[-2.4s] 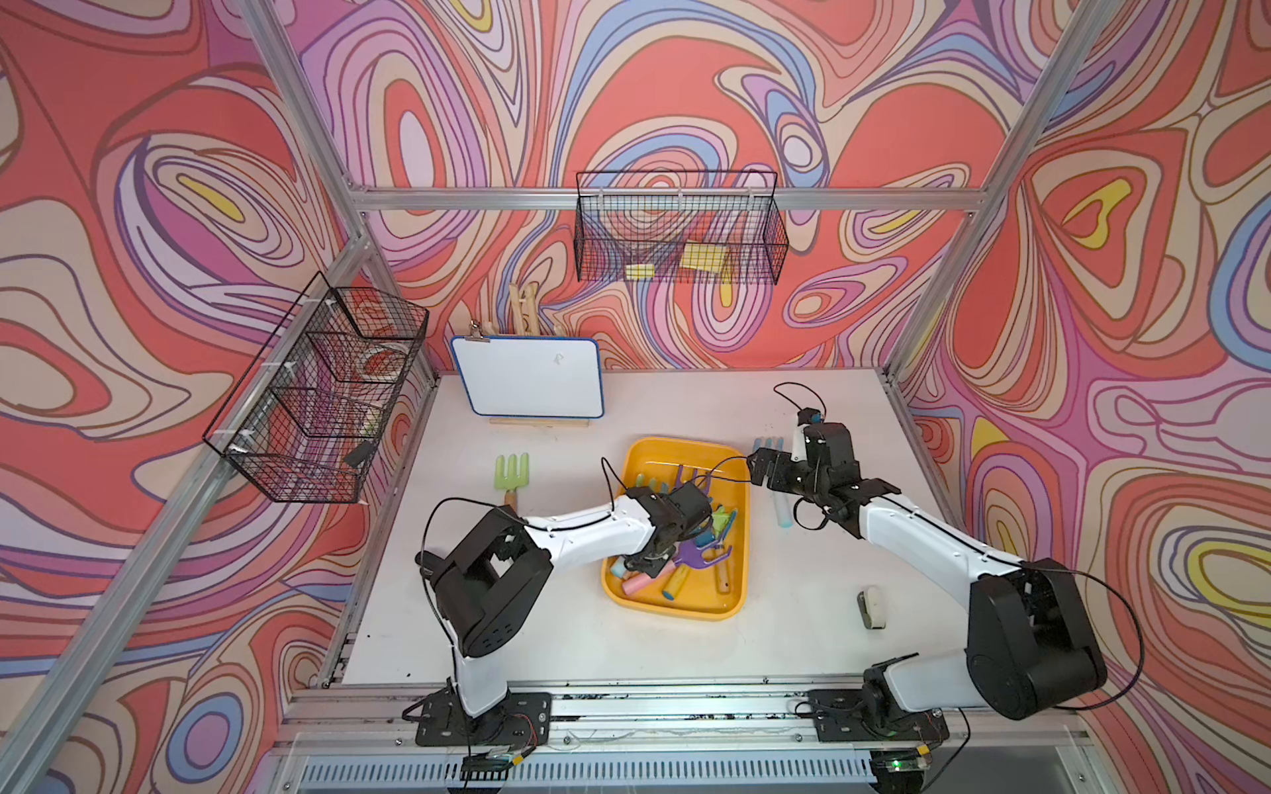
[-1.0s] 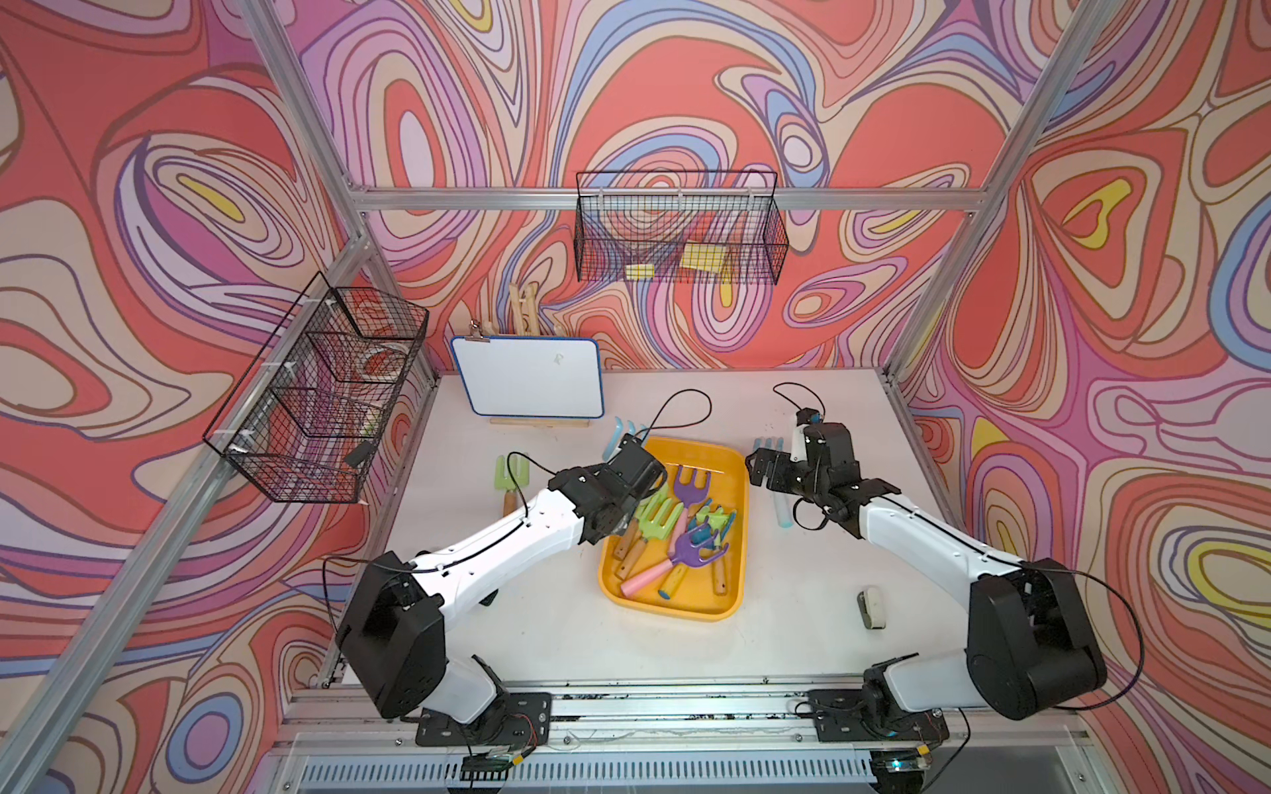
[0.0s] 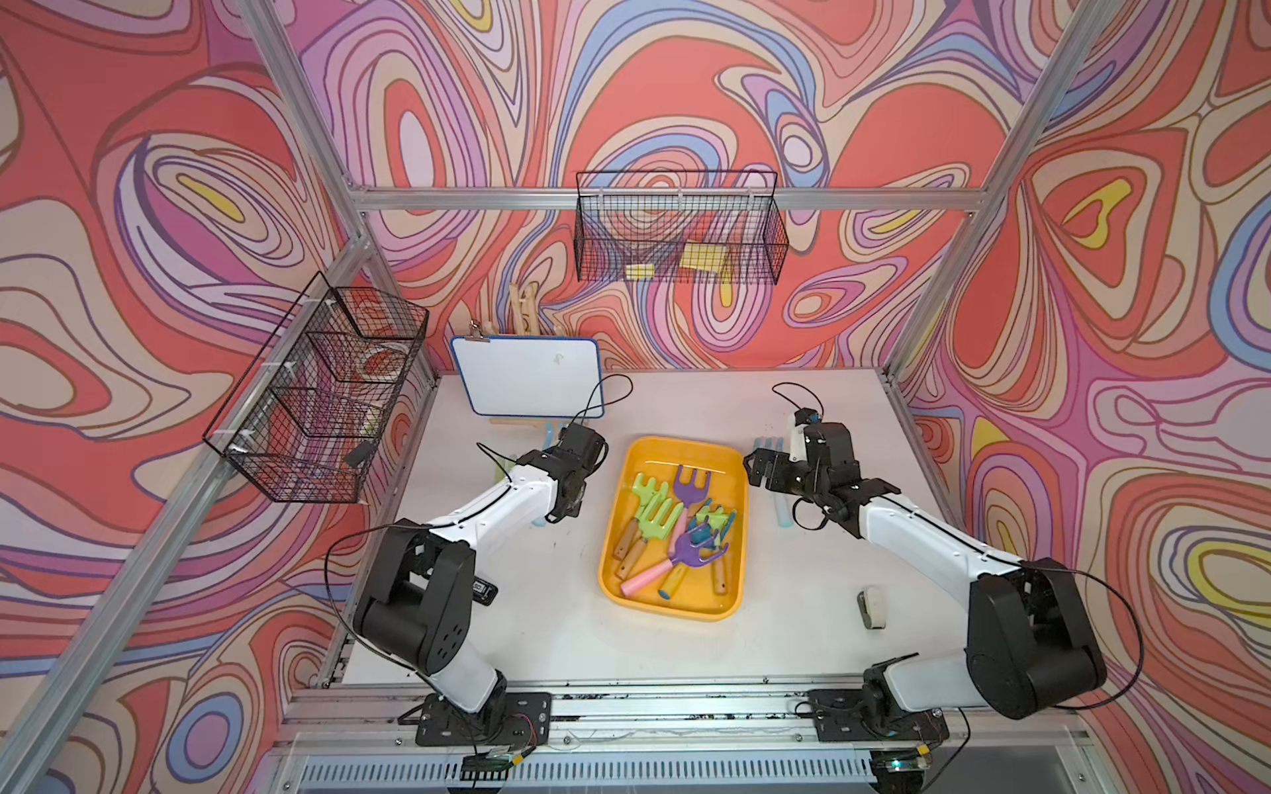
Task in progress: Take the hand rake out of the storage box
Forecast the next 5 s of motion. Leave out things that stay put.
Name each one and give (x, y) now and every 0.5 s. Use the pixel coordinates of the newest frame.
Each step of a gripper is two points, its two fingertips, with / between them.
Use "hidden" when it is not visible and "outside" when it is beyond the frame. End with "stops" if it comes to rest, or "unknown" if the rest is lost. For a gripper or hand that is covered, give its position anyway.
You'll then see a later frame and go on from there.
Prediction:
robot's left gripper: (541, 494)/(551, 496) (530, 506)/(541, 508) (530, 505)/(540, 506) (526, 503)/(536, 504) (520, 503)/(530, 504) (519, 504)/(530, 505) (510, 504)/(536, 506) (534, 480)/(562, 484) (592, 483)/(613, 485) (606, 494)/(627, 497) (611, 491)/(631, 494)
robot's right gripper: (745, 461)/(786, 468) (743, 463)/(784, 470) (743, 463)/(784, 470) (743, 463)/(784, 470) (743, 463)/(783, 470) (743, 463)/(783, 470) (743, 463)/(783, 470) (742, 463)/(782, 471) (740, 464)/(779, 471) (729, 476)/(767, 483) (713, 479)/(746, 486)

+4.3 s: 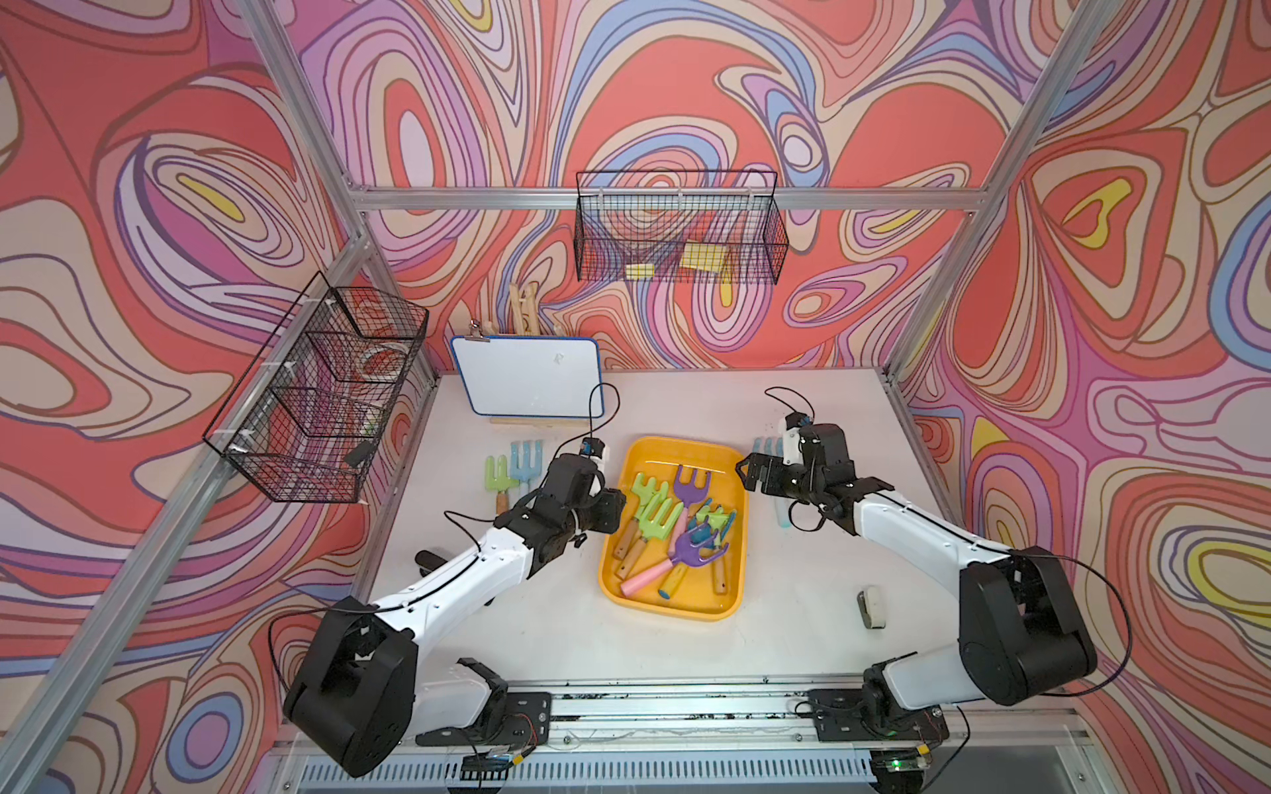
robot's right gripper: (737, 467)/(776, 474) (721, 478)/(756, 486) (706, 479)/(738, 484) (715, 469)/(751, 471) (739, 454)/(779, 463) (684, 520)/(715, 523) (680, 527)/(713, 532) (650, 557)/(685, 557) (646, 576)/(680, 577) (640, 566)/(675, 569) (648, 537)/(679, 538)

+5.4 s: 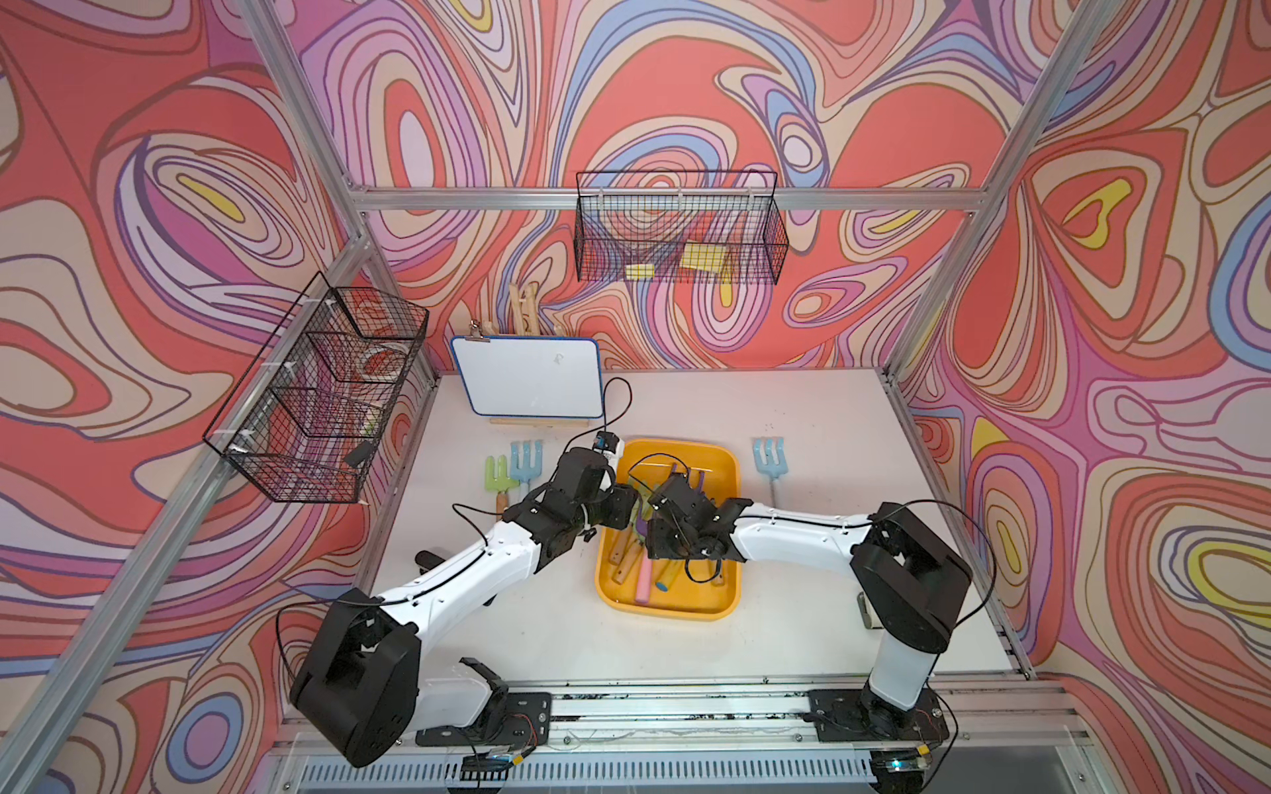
purple rake with pink handle: (649, 552) (641, 550) (643, 552) (644, 554) (645, 554) (650, 549) (662, 538) (692, 515) (733, 486) (744, 478) (749, 474)
robot's left gripper: (618, 490)/(637, 495) (616, 491)/(635, 495) (604, 489)/(624, 493) (588, 488)/(607, 489) (589, 488)/(608, 489) (590, 488)/(608, 489) (590, 488)/(609, 489) (592, 488)/(611, 489) (600, 490)/(618, 492) stops
robot's right gripper: (646, 543)/(675, 543) (634, 542)/(655, 542) (623, 555)/(647, 552) (621, 559)/(646, 556) (633, 561)/(654, 560) (637, 556)/(648, 555) (651, 536)/(662, 535) (683, 515)/(694, 515) (730, 489)/(742, 489) (758, 472)/(769, 473) (745, 482)/(756, 482)

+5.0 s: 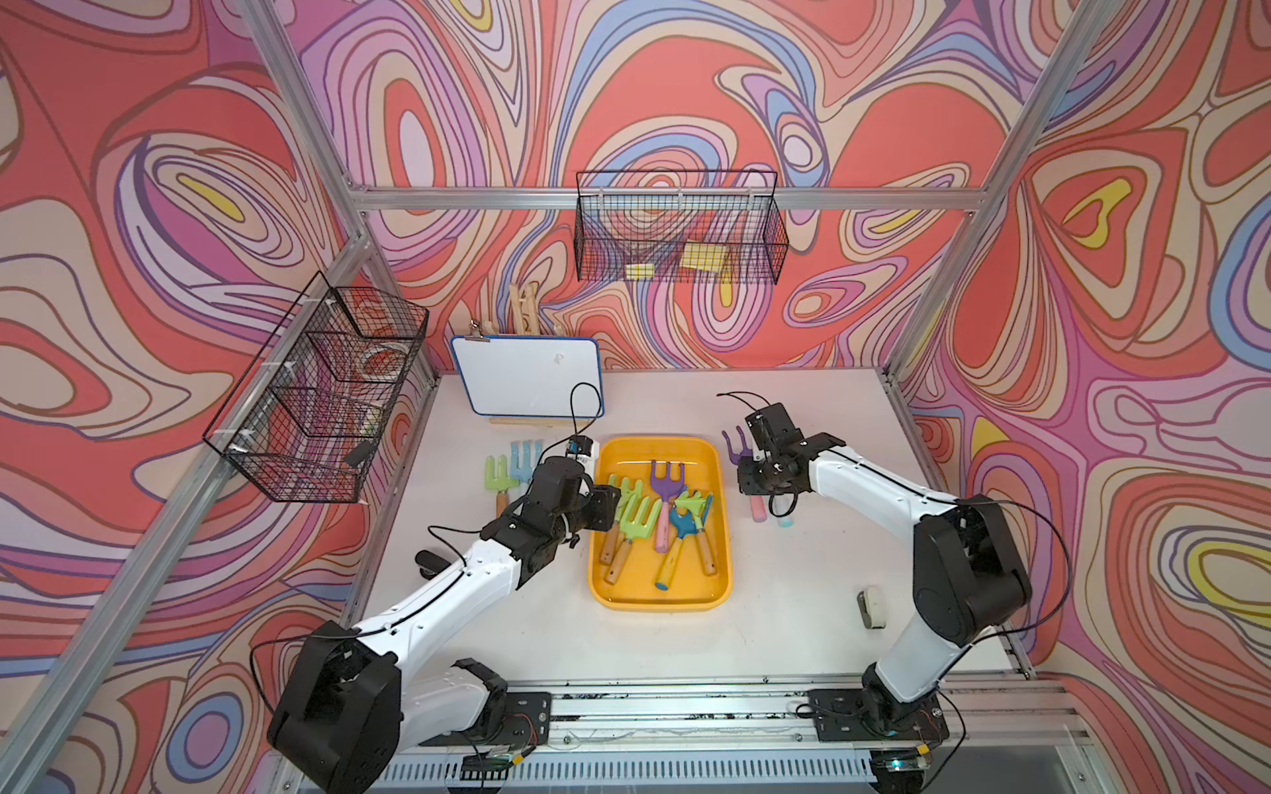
robot's right gripper: (745, 482)/(756, 482) (733, 491)/(743, 492) (737, 501)/(747, 502) (734, 498)/(753, 500) (732, 483)/(760, 487) (729, 475)/(757, 477) (688, 501)/(714, 496) (687, 528)/(713, 523) (686, 539)/(713, 533) (688, 537)/(708, 532) (689, 538)/(701, 535)

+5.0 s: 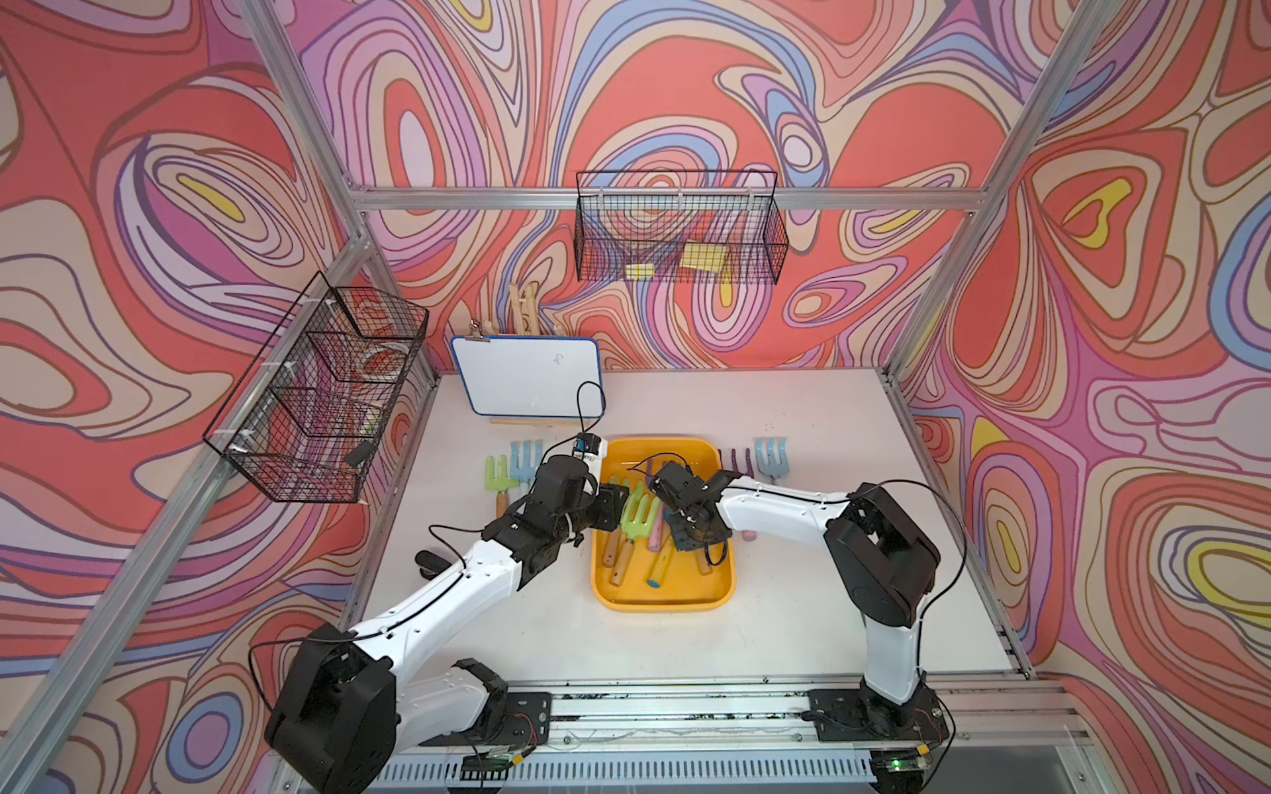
green rake with wooden handle: (697, 532) (697, 524) (703, 500) (748, 479) (794, 461) (809, 471) (809, 487) stops
robot's right gripper: (689, 538)/(701, 535) (686, 529)/(698, 527) (691, 502)/(703, 500) (733, 484)/(746, 482) (794, 461)/(808, 461) (804, 470)/(817, 471) (807, 491)/(820, 492) (806, 494)/(818, 495) (809, 493)/(821, 494) stops

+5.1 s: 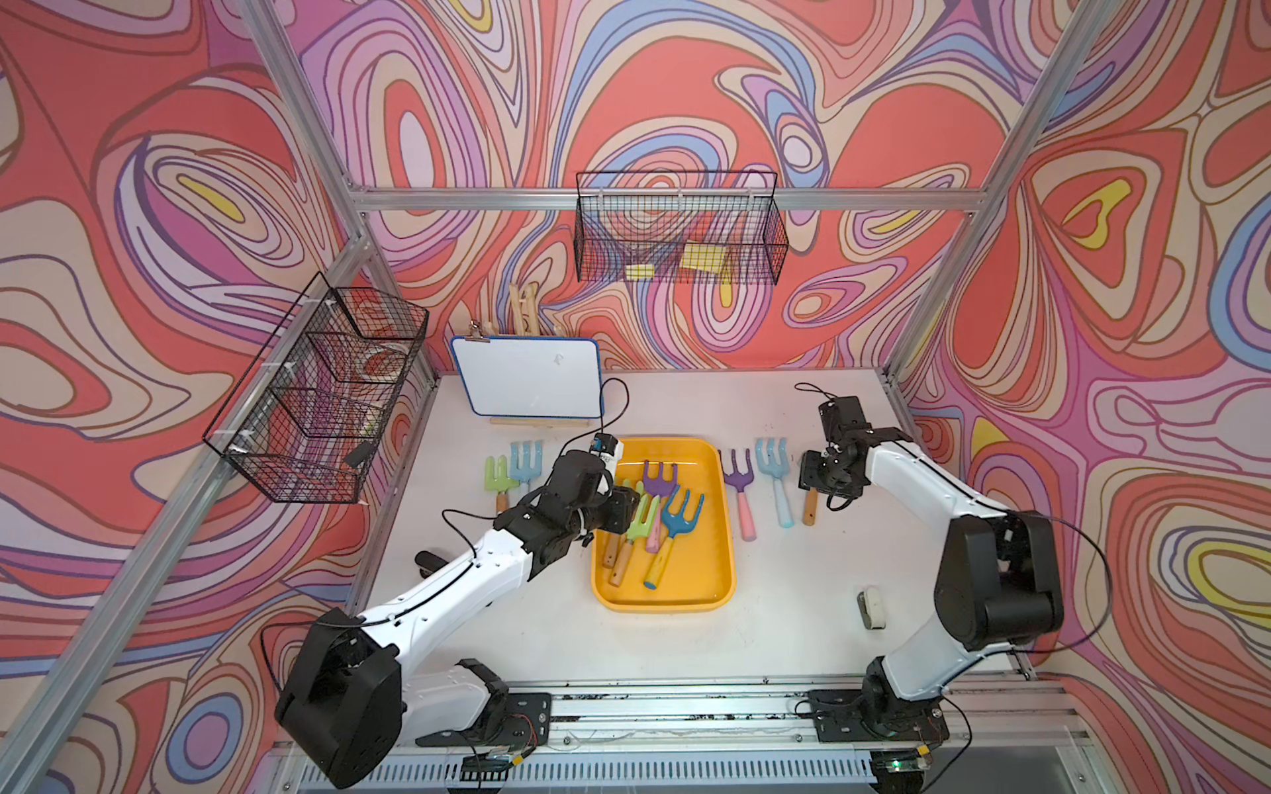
green rake with wooden handle: (632, 540) (632, 540) (632, 540) (632, 540) (635, 542) (635, 536) (634, 504) (603, 475) (573, 464) (558, 472) (556, 480)
robot's left gripper: (619, 493)/(639, 498) (619, 516)/(633, 521) (620, 532)/(638, 539) (616, 544)/(637, 553) (623, 550)/(638, 557) (628, 548)/(639, 553) (635, 508)/(647, 513) (606, 480)/(618, 484) (565, 476)/(577, 478) (549, 480)/(561, 482) (550, 494)/(561, 496)
robot's right gripper: (803, 481)/(832, 487) (795, 476)/(819, 484) (770, 484)/(788, 492) (767, 483)/(785, 490) (767, 483)/(785, 490) (766, 483)/(784, 490) (766, 482)/(783, 489) (764, 483)/(781, 489) (756, 485)/(772, 490) stops

